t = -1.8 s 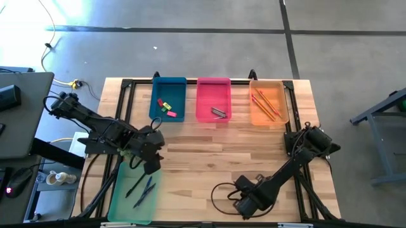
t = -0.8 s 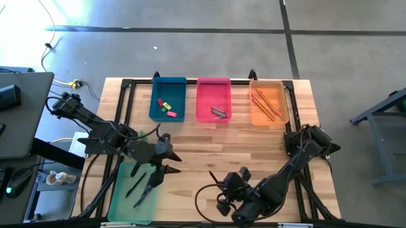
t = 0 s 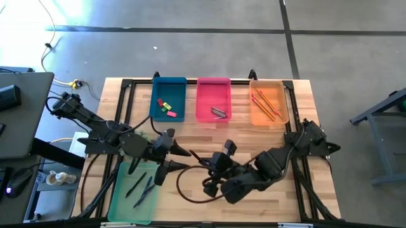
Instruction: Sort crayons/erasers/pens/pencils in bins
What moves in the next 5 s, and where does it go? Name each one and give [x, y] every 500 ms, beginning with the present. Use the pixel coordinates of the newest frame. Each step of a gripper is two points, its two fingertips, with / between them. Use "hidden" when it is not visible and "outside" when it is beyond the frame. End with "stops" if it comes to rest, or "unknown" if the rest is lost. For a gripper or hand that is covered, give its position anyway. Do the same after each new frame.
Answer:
black pen: [200, 160] [197, 156] [193, 152] [189, 148] [178, 155] [157, 165] hidden hidden hidden hidden [141, 168]
robot's left gripper: [191, 157]/[190, 167] [195, 147]/[194, 157] [196, 146]/[196, 150] [196, 144]/[196, 145] [187, 148]/[187, 149] [159, 168]/[159, 168] [143, 183]/[143, 184] [140, 189]/[140, 189] [139, 189]/[142, 192] [154, 180]/[157, 184] [169, 146]/[170, 148]
robot's right gripper: [201, 161]/[201, 160] [197, 155]/[197, 155] [194, 150]/[195, 150] [193, 148]/[194, 147] [192, 152]/[195, 144] [192, 148]/[196, 139] [192, 145]/[195, 136] [192, 145]/[195, 137] [198, 149]/[201, 140] [210, 143]/[212, 134] [222, 134]/[222, 125]

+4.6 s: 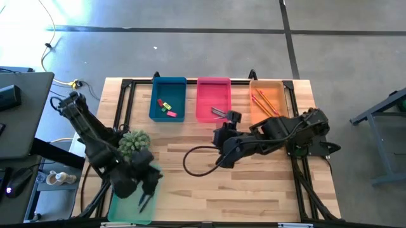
robot's left gripper: [159, 174]/[161, 178] [169, 140]/[170, 141] [161, 120]/[161, 120] [165, 117]/[165, 117] [153, 131]/[153, 131] [152, 138]/[152, 138] [156, 136]/[156, 136] stops
robot's right gripper: [212, 142]/[214, 133] [223, 130]/[223, 121] [222, 107]/[225, 100] [215, 81]/[219, 77] [215, 78]/[219, 74] [238, 66]/[243, 62] [274, 74]/[278, 70] [262, 108]/[264, 103] [253, 138]/[252, 133] stops

